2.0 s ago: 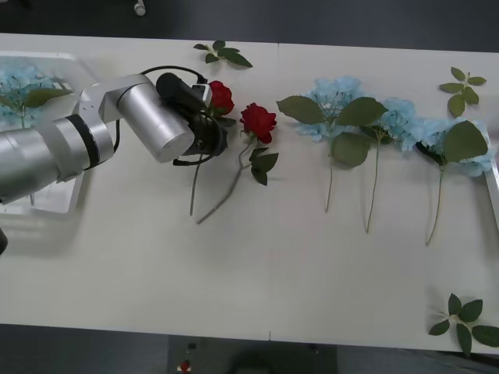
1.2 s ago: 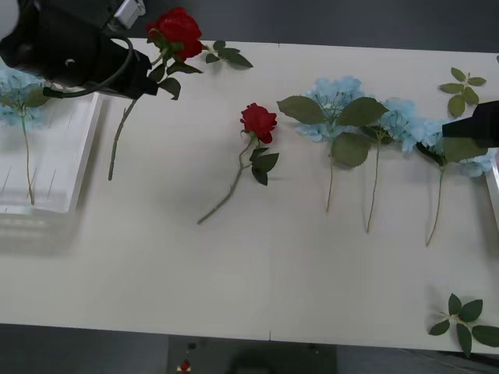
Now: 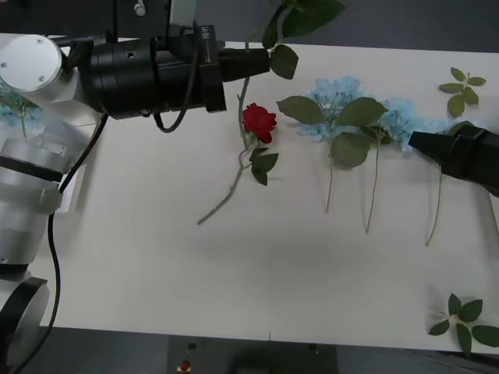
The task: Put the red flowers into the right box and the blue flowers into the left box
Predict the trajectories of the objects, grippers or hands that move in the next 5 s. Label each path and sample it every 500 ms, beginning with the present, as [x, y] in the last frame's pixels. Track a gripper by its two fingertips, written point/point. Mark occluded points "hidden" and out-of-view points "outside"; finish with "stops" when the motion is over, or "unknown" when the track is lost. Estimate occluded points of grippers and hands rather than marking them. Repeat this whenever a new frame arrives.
red rose: [278, 48] [320, 62] [334, 72] [346, 79] [353, 82] [375, 83] [458, 78] hidden hidden hidden hidden
left gripper: [268, 57]/[270, 65] [308, 79]/[310, 87] [327, 90]/[328, 97] [336, 96]/[340, 104] [333, 94]/[341, 106] [329, 90]/[343, 107] [323, 81]/[349, 108] [220, 91]/[247, 109] [190, 118]/[203, 126] [205, 129]/[217, 137] [228, 136]/[243, 145]
right gripper: [409, 141]/[412, 138] [402, 161]/[405, 157] [345, 166]/[351, 163] [308, 166]/[314, 163] [300, 158]/[305, 155] [312, 150]/[316, 147] [409, 142]/[411, 139] outside outside outside outside

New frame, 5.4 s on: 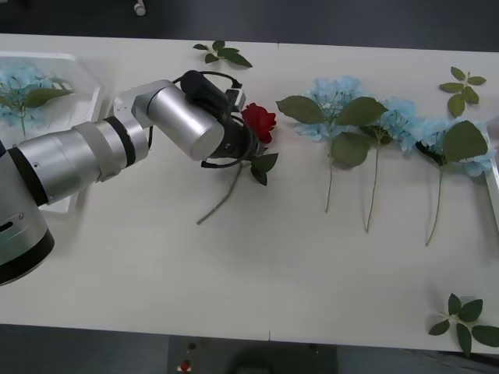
red rose: [246, 156] [246, 156] [247, 156] [246, 156] [235, 151] [237, 150] [213, 139] [162, 101] [181, 56] [251, 61] [292, 65]
left gripper: [246, 142]/[264, 151] [232, 152]/[253, 160] [237, 156]/[260, 164] [240, 158]/[257, 165] [246, 160]/[249, 163] [242, 153]/[246, 156] [220, 141]/[224, 145] [168, 111]/[172, 115] [187, 51]/[189, 57] [260, 65]/[262, 72] [298, 70]/[299, 77]
right gripper: outside outside [467, 132]/[470, 136] [443, 167]/[448, 172] [400, 199]/[405, 203] [411, 205]/[417, 210] [414, 205]/[423, 208] [410, 183]/[423, 186] [384, 168]/[410, 177] [327, 157]/[347, 171] [295, 155]/[315, 162]

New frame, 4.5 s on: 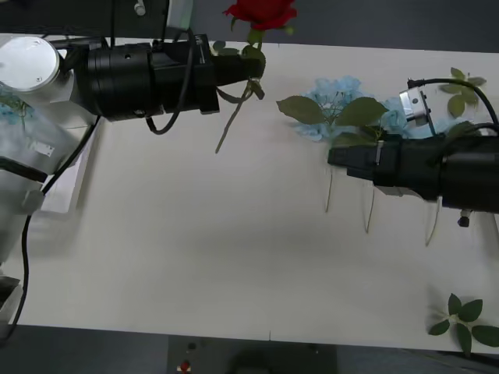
red rose: [251, 61] [292, 65] [324, 72] [325, 72] [330, 75] [336, 77] [394, 72] [485, 87] hidden hidden hidden
left gripper: [260, 65]/[262, 72] [298, 70]/[299, 77] [327, 81]/[329, 88] [326, 81]/[329, 88] [321, 80]/[328, 91] [315, 79]/[327, 93] [302, 66]/[326, 92] [248, 53]/[271, 77] [150, 81]/[172, 114] [156, 91]/[175, 125] [196, 116]/[200, 157]
right gripper: [327, 157]/[347, 171] [295, 155]/[315, 162] [271, 164]/[300, 151] [266, 154]/[295, 141] [271, 147]/[288, 138] [275, 140]/[282, 136] [331, 132]/[335, 129] [442, 154]/[444, 151] outside outside outside

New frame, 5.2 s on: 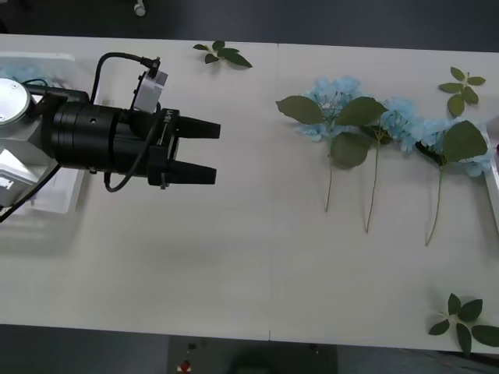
blue hydrangea: [452, 165] [452, 165] [452, 165] [452, 165] [452, 165] [451, 167] [465, 56] [360, 49] [284, 42] [226, 35] [199, 35]
left gripper: [220, 131]/[216, 176] [224, 129]/[220, 175] [196, 127]/[200, 173] [168, 125]/[179, 172] [172, 125]/[182, 173] [172, 125]/[182, 173] [172, 125]/[182, 173] [196, 125]/[208, 167] [223, 127]/[234, 162] [253, 131]/[260, 157] [253, 129]/[261, 154]
right gripper: outside outside outside [415, 186]/[437, 181] [425, 191]/[444, 184] [444, 187]/[448, 185] [471, 115]/[473, 110] [355, 94]/[357, 89] [278, 85]/[281, 80] [229, 84]/[232, 79] [201, 79]/[203, 74]

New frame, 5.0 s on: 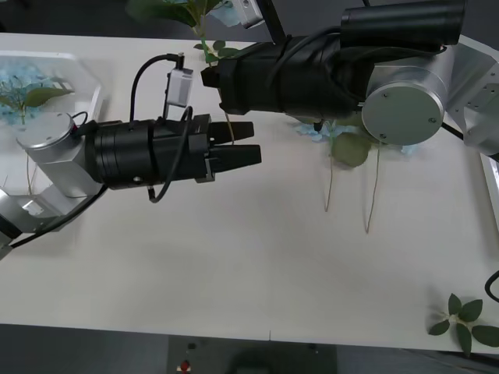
blue hydrangea: [199, 35] [199, 35] [199, 36] [199, 38] [199, 39] [199, 39] [199, 39] [198, 38] [198, 38] [197, 36] [174, 31]
left gripper: [253, 129]/[261, 154] [223, 114]/[230, 129] [223, 116]/[233, 132] [224, 118]/[236, 136] [218, 119]/[232, 139] [199, 117]/[212, 136] [217, 122]/[226, 137] [235, 128]/[240, 137] [249, 133]/[252, 138] [249, 132]/[251, 136] [228, 124]/[231, 129]
right gripper: [201, 79]/[203, 74] [201, 79]/[203, 74] [201, 79]/[203, 75] [200, 80]/[202, 75] [200, 80]/[202, 76] [200, 80]/[202, 76] [199, 81]/[202, 76] [199, 81]/[201, 76] [198, 81]/[203, 76] [193, 79]/[211, 75] [228, 84]/[251, 82]

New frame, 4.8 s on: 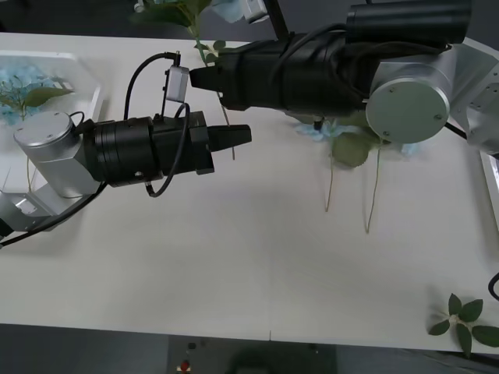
blue hydrangea: [196, 35] [139, 25] [83, 15] [36, 12] [4, 19] [2, 84] [12, 105] [5, 121] stops
blue hydrangea: [379, 151] [379, 151] [379, 151] [379, 151] [379, 151] [379, 151] [378, 151] [376, 152] [384, 109] [391, 66] [399, 23]
left gripper: [249, 131]/[251, 136] [197, 114]/[200, 118] [146, 96]/[148, 101] [115, 86]/[118, 91] outside outside [5, 160]/[8, 165] [20, 158]/[22, 163] [69, 139]/[66, 145] [117, 119]/[110, 128] [165, 100]/[154, 111]
right gripper: [189, 79]/[216, 75] [286, 92]/[304, 92] [382, 106]/[392, 110] [430, 128]/[438, 131] [405, 164]/[421, 159] [366, 164]/[388, 161] [359, 170]/[382, 164] [374, 165]/[378, 163] [382, 114]/[385, 111] [389, 63]/[393, 59] [397, 12]/[400, 7]

